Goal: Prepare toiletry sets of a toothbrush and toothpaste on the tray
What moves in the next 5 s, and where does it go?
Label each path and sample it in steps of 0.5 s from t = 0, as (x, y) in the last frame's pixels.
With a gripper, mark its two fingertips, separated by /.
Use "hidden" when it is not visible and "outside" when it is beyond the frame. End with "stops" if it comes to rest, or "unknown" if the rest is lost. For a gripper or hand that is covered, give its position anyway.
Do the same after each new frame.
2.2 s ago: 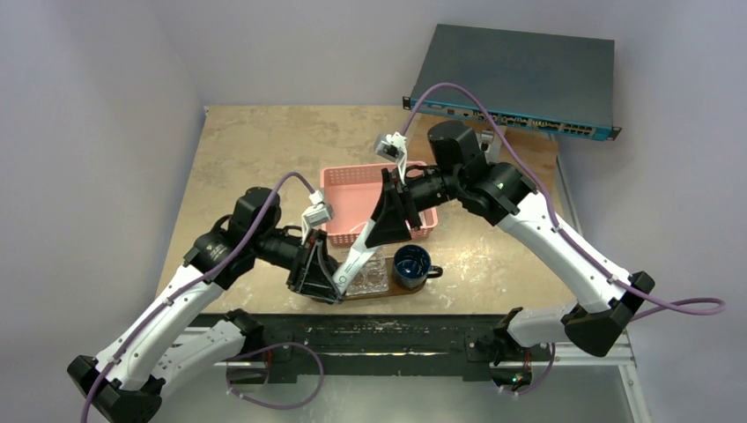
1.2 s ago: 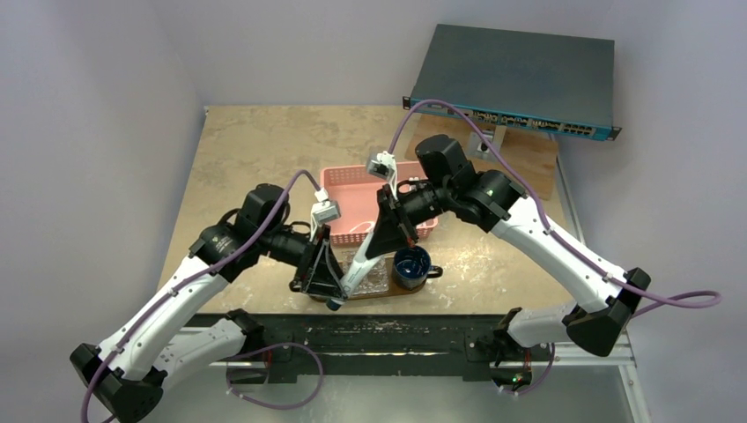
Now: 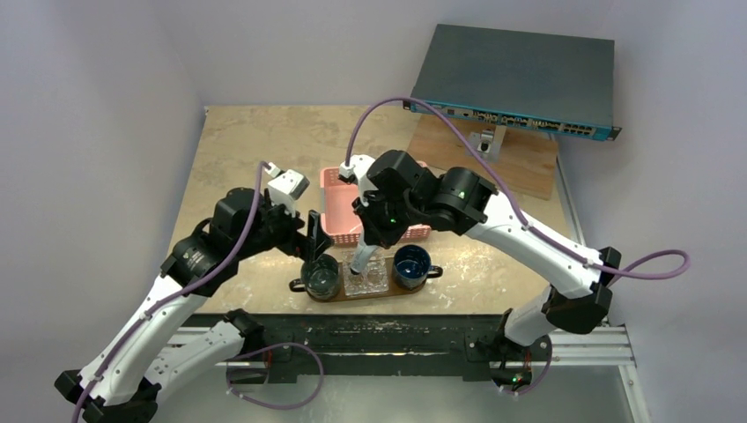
robot's left gripper: (306, 224)/(332, 240) (279, 227)/(312, 238) stops
robot's right gripper: (367, 239)/(367, 239) (361, 237)/(361, 237) (357, 240)/(357, 240) (350, 241)/(350, 241) (350, 241)/(350, 241) (356, 241)/(356, 241) (357, 246)/(357, 246) (351, 251)/(351, 251) (351, 253)/(351, 253) (350, 253)/(350, 253) (344, 253)/(353, 245)

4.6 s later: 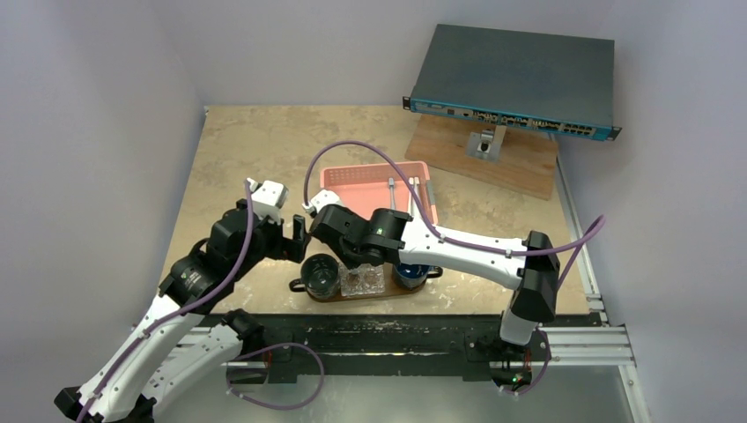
white toothpaste tube with red cap: (418, 206) (418, 206) (418, 206) (418, 206) (418, 206) (418, 206) (418, 206) (418, 199) (411, 178) (396, 169) (375, 174)
robot's left gripper: (276, 225)/(310, 236) (276, 225)/(310, 236) (276, 225)/(310, 236) (276, 225)/(310, 236) (276, 225)/(309, 236) (274, 225)/(308, 235) (274, 224)/(308, 235) (274, 224)/(309, 235) (275, 225)/(309, 235) (287, 223)/(320, 235) (319, 215)/(342, 232)
robot's right gripper: (348, 254)/(351, 251) (341, 250)/(352, 240) (358, 212)/(373, 205) (387, 203)/(403, 198) (399, 209)/(415, 205) (405, 210)/(420, 207) (414, 211)/(420, 210) (418, 202)/(420, 202) (415, 181)/(417, 181) (391, 163)/(394, 163) (365, 179)/(366, 179)

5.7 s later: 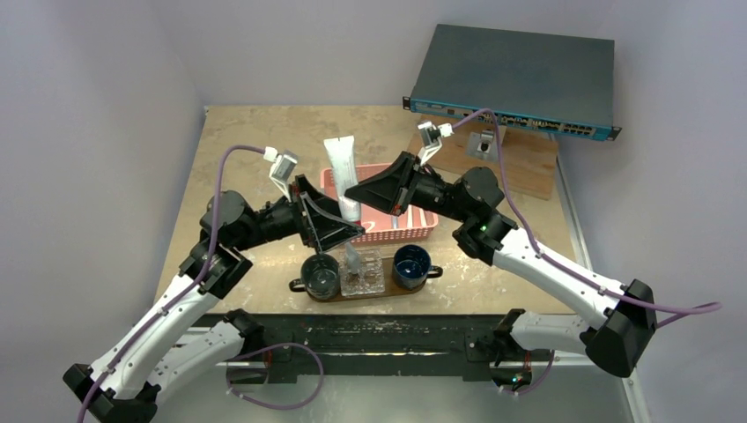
white toothpaste tube with red cap: (344, 182) (344, 182) (345, 189) (348, 206) (349, 235) (346, 257) (344, 265) stops
robot's left gripper: (356, 213)/(363, 229) (360, 213)/(362, 222) (362, 216)/(363, 220) (358, 236)/(360, 240) (349, 265)/(351, 271) (341, 290)/(340, 296) (338, 296)/(337, 303) (339, 296)/(338, 303) (339, 297)/(337, 304) (339, 297)/(338, 304) (340, 285)/(340, 304)
robot's right gripper: (347, 191)/(347, 190) (347, 191)/(347, 191) (347, 195)/(348, 192) (353, 196)/(360, 182) (366, 204)/(376, 184) (365, 232)/(368, 212) (361, 254)/(360, 237) (358, 256)/(357, 246) (356, 256)/(355, 249) (354, 252)/(354, 252) (355, 256)/(355, 256)

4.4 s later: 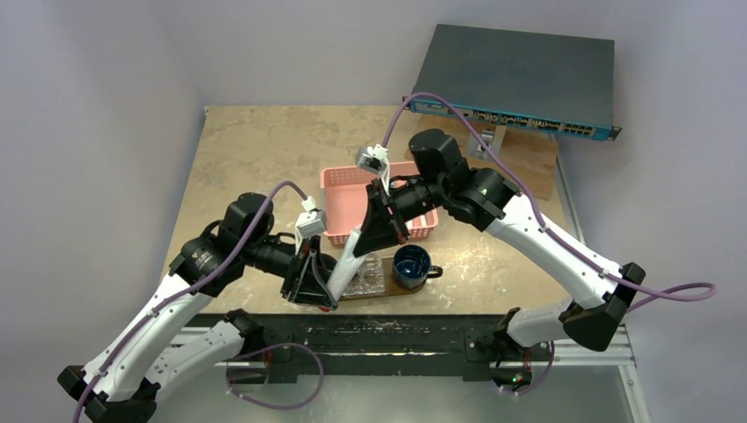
white toothpaste tube with red cap: (344, 266) (346, 270) (359, 273) (374, 260) (376, 249) (371, 245) (367, 247) (368, 250) (369, 255) stops
robot's left gripper: (339, 298)/(338, 305) (340, 287)/(339, 306) (330, 257)/(341, 280) (309, 240)/(332, 264) (297, 237)/(324, 257) stops
robot's right gripper: (354, 252)/(354, 252) (354, 257)/(354, 257) (364, 262)/(364, 262) (379, 248)/(379, 248) (378, 237)/(378, 237) (370, 232)/(370, 232) (366, 237)/(366, 237) (367, 241)/(367, 241) (368, 247)/(368, 247) (369, 249)/(369, 249) (366, 246)/(373, 240)

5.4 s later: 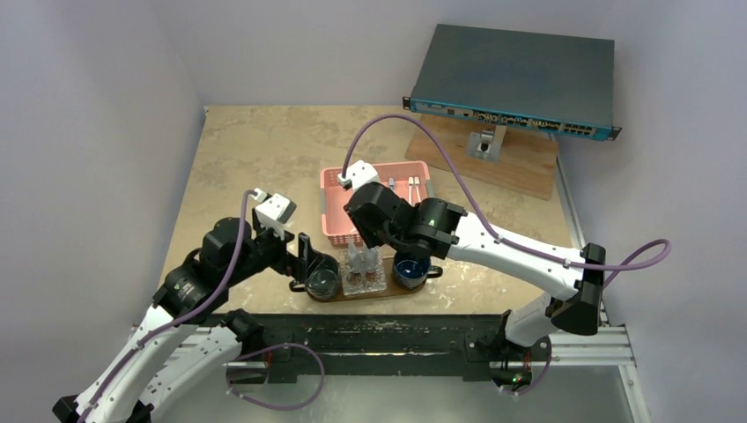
light blue toothbrush: (393, 203) (393, 203) (393, 203) (393, 203) (393, 203) (393, 203) (393, 201) (391, 183) (388, 170) (373, 176) (353, 188)
robot's left gripper: (296, 237)/(325, 255) (295, 236)/(324, 255) (294, 236)/(323, 254) (294, 235)/(323, 254) (294, 235)/(324, 253) (294, 235)/(324, 253) (294, 235)/(323, 253) (294, 229)/(324, 246) (310, 212)/(338, 229) (338, 209)/(358, 226) (359, 217)/(367, 235)
robot's right gripper: (363, 228)/(375, 220) (377, 201)/(389, 196) (382, 202)/(396, 198) (386, 209)/(399, 205) (388, 212)/(397, 209) (391, 210)/(391, 210) (394, 210)/(394, 210) (391, 185)/(391, 185) (388, 167)/(388, 167) (372, 181)/(372, 181) (353, 200)/(353, 200)

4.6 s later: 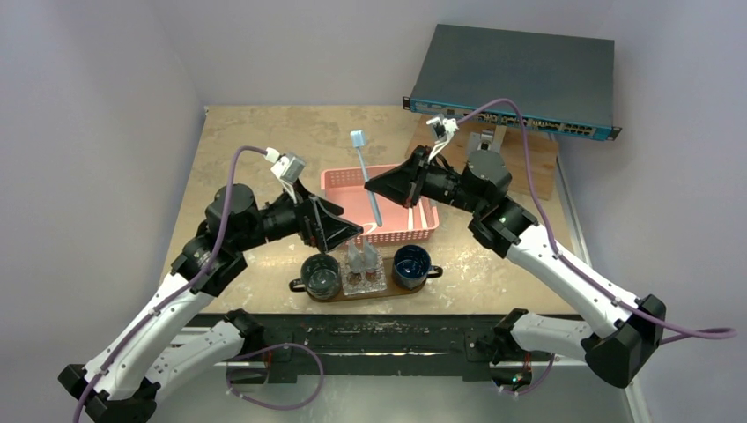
light blue toothbrush: (368, 179) (348, 192) (352, 185) (355, 183) (358, 184) (357, 195) (355, 224) (349, 248) (347, 254) (349, 257) (353, 259)
robot's left gripper: (344, 211)/(361, 228) (362, 218)/(367, 237) (366, 228)/(366, 241) (366, 232)/(366, 237) (366, 236)/(366, 237) (361, 245)/(362, 247) (348, 273)/(348, 275) (337, 293)/(337, 295) (332, 301)/(332, 303) stops
robot's right gripper: (367, 183)/(367, 183) (349, 202)/(349, 202) (351, 192)/(351, 192) (354, 188)/(354, 188) (356, 192)/(356, 192) (360, 207)/(365, 197) (373, 207)/(383, 188) (370, 224)/(376, 201) (365, 237)/(366, 223) (365, 236)/(365, 230) (364, 234)/(364, 234)

